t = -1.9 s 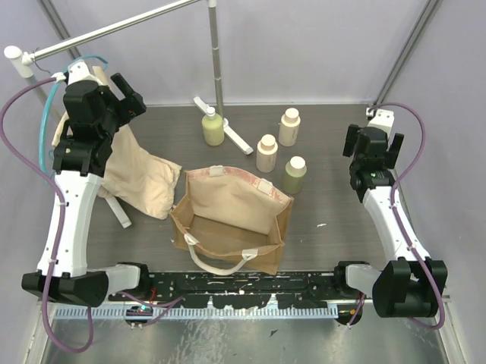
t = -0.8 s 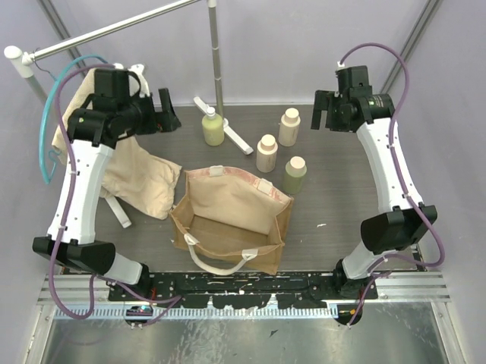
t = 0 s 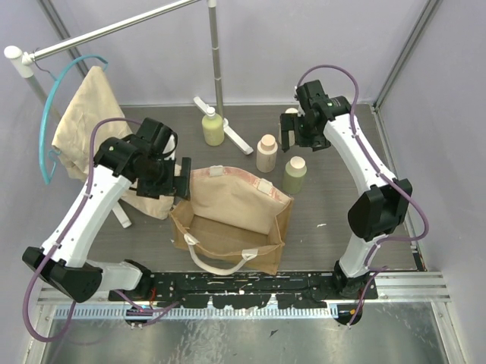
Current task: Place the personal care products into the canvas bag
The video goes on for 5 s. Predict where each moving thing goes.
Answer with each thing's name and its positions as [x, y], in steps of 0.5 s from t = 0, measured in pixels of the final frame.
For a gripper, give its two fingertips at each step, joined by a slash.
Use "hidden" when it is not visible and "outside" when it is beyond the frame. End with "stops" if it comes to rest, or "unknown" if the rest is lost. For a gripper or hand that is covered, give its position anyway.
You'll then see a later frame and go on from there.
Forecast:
green bottle with cream cap: [294, 175] [294, 175] [294, 175] [296, 171] [284, 153] [257, 154] [248, 193] [250, 226] [256, 232] stops
right gripper: [286, 151]/[302, 147] [281, 164]/[307, 161] [281, 174]/[307, 172] [283, 171]/[308, 169] [275, 153]/[299, 150] [255, 154]/[277, 149] [245, 193]/[268, 183] [241, 228]/[262, 216] [247, 239]/[267, 228] [248, 243]/[268, 232] [243, 231]/[262, 219]

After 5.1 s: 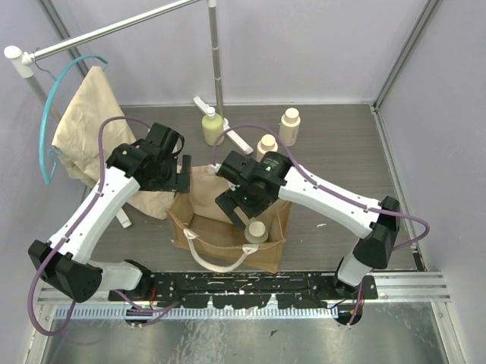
pinkish beige bottle: [267, 154] [267, 154] [267, 154] [267, 154] [267, 154] [270, 151] [269, 149] [252, 162] [246, 194] [241, 210] [238, 220]
right gripper: [242, 228]/[260, 216] [251, 161]/[269, 155] [247, 144]/[262, 139] [255, 138]/[271, 133] [256, 154]/[278, 150] [259, 153]/[281, 148] [260, 152]/[282, 146] [249, 168]/[271, 160] [241, 200]/[261, 190] [233, 215]/[253, 205] [229, 225]/[247, 214]

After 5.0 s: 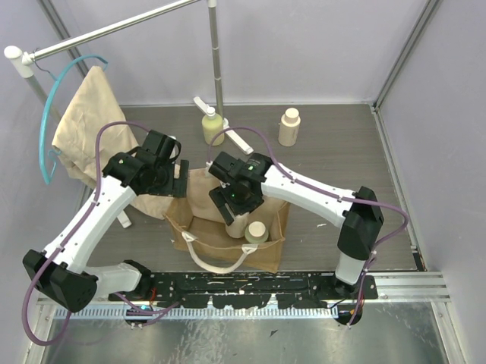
pinkish beige bottle: [238, 220] [238, 226] [240, 232] stops
right gripper: [229, 224]/[247, 214] [229, 233]/[247, 222] [234, 241]/[252, 229] [229, 230]/[246, 217] [235, 193]/[252, 183] [266, 132]/[283, 128] [277, 120]/[292, 119] [277, 118]/[293, 116] [276, 125]/[292, 123] [278, 126]/[294, 124] [286, 124]/[303, 122]

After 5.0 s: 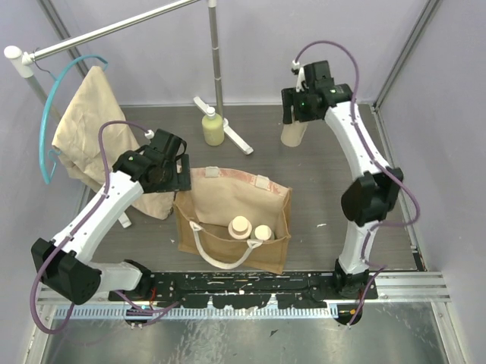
cream bottle: [295, 127] [259, 153] [234, 201] [218, 205] [213, 211] [216, 224] [218, 228] stops
left gripper: [185, 155]/[173, 157] [184, 158]/[172, 160] [182, 160]/[169, 161] [180, 163]/[168, 164] [178, 165]/[166, 166] stops
right gripper: [287, 124]/[304, 121] [253, 154]/[274, 149] [226, 204]/[244, 195] [212, 213]/[228, 204] [207, 220]/[223, 211] [209, 232]/[225, 222] [209, 235]/[224, 224] [209, 231]/[224, 219] [204, 194]/[219, 184] [201, 143]/[217, 135] [205, 133]/[219, 127]

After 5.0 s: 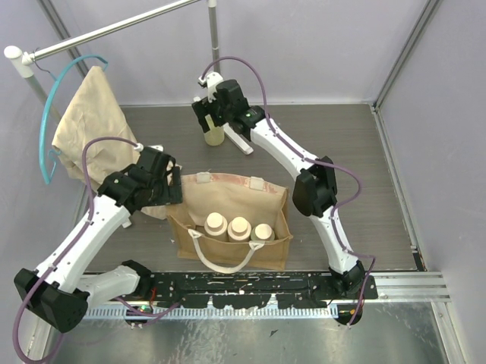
yellow-green pump bottle: [213, 127] [213, 127] [213, 127] [213, 128] [219, 132] [231, 139] [232, 156] [235, 206] [219, 225] [209, 232] [204, 234]
right gripper: [206, 132]/[219, 126] [207, 134]/[220, 128] [206, 132]/[218, 129] [207, 124]/[215, 128] [212, 126]/[221, 130] [223, 131]/[233, 134] [224, 150]/[237, 154] [226, 198]/[239, 203] [209, 215]/[224, 220] [199, 222]/[215, 228] [194, 226]/[210, 232]

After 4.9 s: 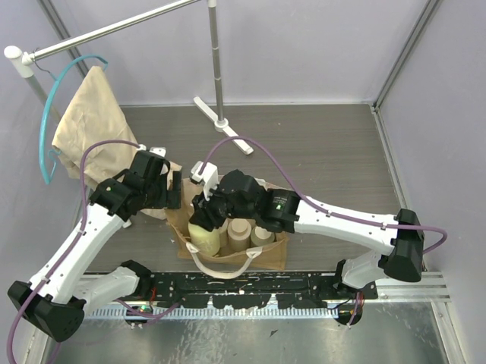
left gripper: [177, 171]/[165, 173] [176, 172]/[164, 174] [177, 172]/[165, 174] [178, 170]/[166, 172] [178, 169]/[166, 171] [179, 167]/[166, 169] [174, 159]/[159, 161] [160, 126]/[144, 130] [164, 111]/[150, 115] [176, 104]/[162, 107] [173, 99]/[159, 103]
right gripper: [194, 224]/[210, 230] [194, 232]/[210, 239] [191, 235]/[207, 243] [190, 235]/[205, 243] [188, 232]/[203, 242] [192, 213]/[208, 211] [228, 165]/[244, 160] [274, 132]/[291, 130] [291, 134]/[306, 133] [293, 136]/[308, 135] [301, 133]/[316, 133]

